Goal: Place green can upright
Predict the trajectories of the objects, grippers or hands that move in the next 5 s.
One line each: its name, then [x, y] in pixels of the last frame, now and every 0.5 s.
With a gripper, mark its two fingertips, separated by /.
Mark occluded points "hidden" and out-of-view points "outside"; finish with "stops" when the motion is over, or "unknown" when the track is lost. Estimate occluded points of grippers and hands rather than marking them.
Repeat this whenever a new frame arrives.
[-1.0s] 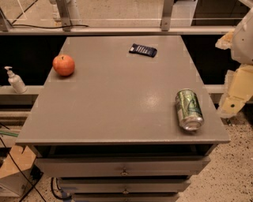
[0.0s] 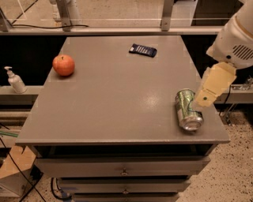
green can: [189, 110] [189, 110] [189, 110] [189, 110] [190, 109] [190, 109] [192, 105] [193, 100] [195, 95] [189, 86] [184, 76]
robot gripper with yellow fingers: [196, 107]/[208, 53] [188, 107]/[204, 58] [180, 107]/[200, 63] [179, 113]/[197, 75] [177, 117]/[194, 85] [174, 118]/[193, 94] [175, 114]/[191, 94] [178, 108]/[190, 89] [181, 101]/[189, 84] [177, 92]/[184, 73] [174, 84]/[181, 62]

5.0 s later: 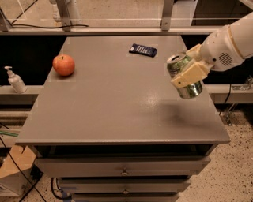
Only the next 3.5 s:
green can: [184, 76] [186, 78] [186, 81] [188, 85] [190, 88] [190, 88] [190, 92] [191, 97]
robot gripper with yellow fingers: [174, 84]/[181, 62] [176, 86]/[182, 63] [176, 89]/[182, 65] [177, 91]/[185, 70] [179, 94]/[186, 73] [179, 93]/[187, 74] [179, 99]/[193, 69] [179, 106]/[199, 65]

